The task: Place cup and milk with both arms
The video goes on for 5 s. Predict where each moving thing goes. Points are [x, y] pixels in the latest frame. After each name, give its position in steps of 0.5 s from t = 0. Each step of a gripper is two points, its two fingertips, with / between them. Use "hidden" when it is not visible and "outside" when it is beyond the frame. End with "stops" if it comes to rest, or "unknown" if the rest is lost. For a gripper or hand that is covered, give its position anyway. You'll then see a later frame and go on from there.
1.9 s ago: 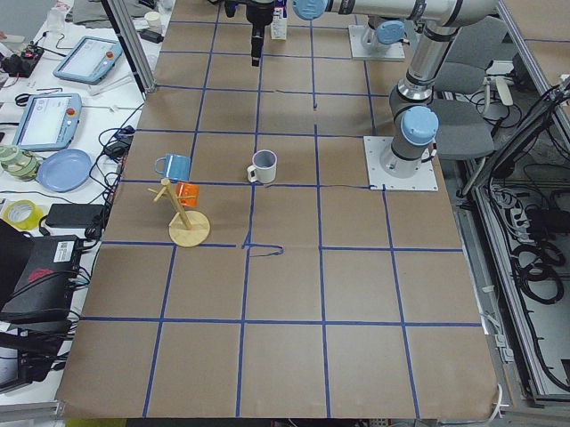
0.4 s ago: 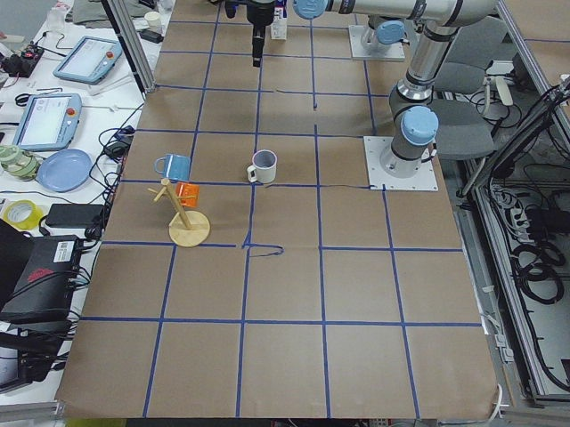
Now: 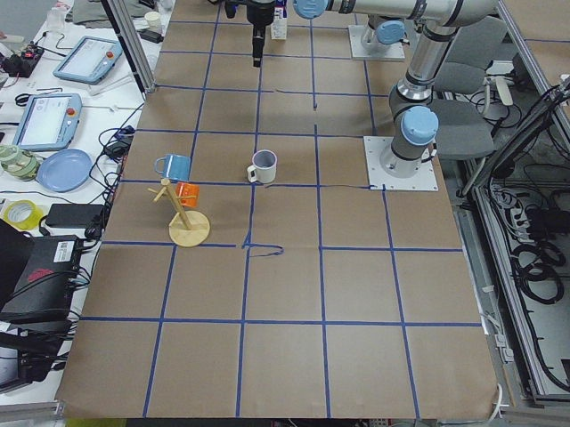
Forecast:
white mug: [264, 166] [264, 166] [264, 166] [264, 166] [264, 166] [263, 159] [260, 138] [256, 117] [248, 100] [237, 84] [230, 77]
robot's left gripper: [257, 68]/[258, 51] [258, 70]/[259, 53] [260, 97]/[261, 78] [265, 147]/[264, 127] [269, 163]/[268, 144] [268, 163]/[267, 154] [261, 150]/[261, 149] [255, 113]/[255, 112] [257, 86]/[257, 85] [236, 69]/[236, 68] [230, 70]/[230, 70]

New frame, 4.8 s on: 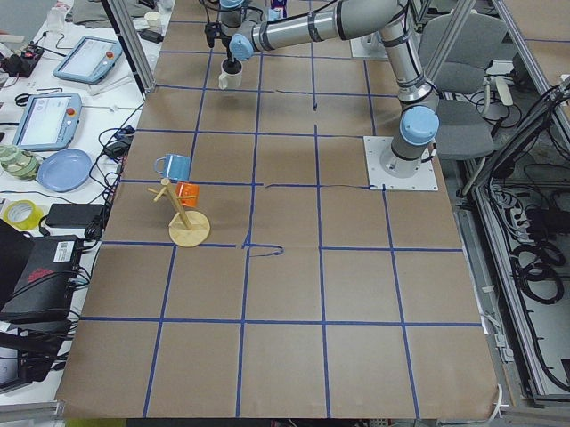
blue and white milk carton: [279, 19] [279, 19] [279, 19] [279, 19] [279, 19] [278, 18] [275, 16] [272, 13] [257, 17] [235, 24] [236, 43]
robot's left gripper: [231, 68]/[231, 67] [230, 75]/[230, 74] [226, 72]/[225, 64] [223, 81]/[224, 63] [239, 69]/[243, 51] [257, 62]/[260, 44] [254, 64]/[257, 46] stops
robot's right gripper: outside outside outside outside outside [281, 5]/outside [282, 6]/outside [279, 3]/outside outside [239, 11]/[239, 5] [237, 34]/[239, 29]

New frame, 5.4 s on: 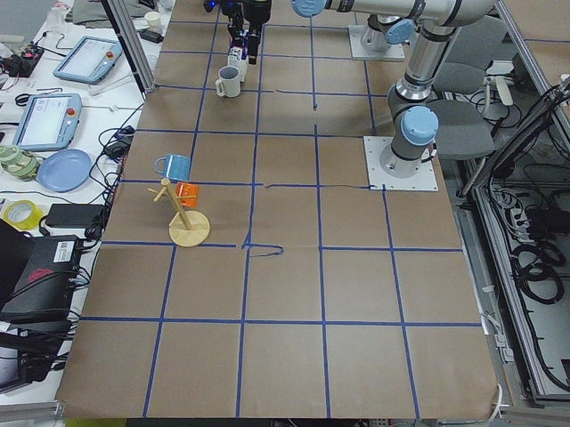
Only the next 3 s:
robot's right gripper: [242, 46]/[244, 41] [243, 51]/[245, 45] [242, 51]/[244, 44] [232, 40]/[237, 28] [244, 7]/outside [273, 0]/outside outside

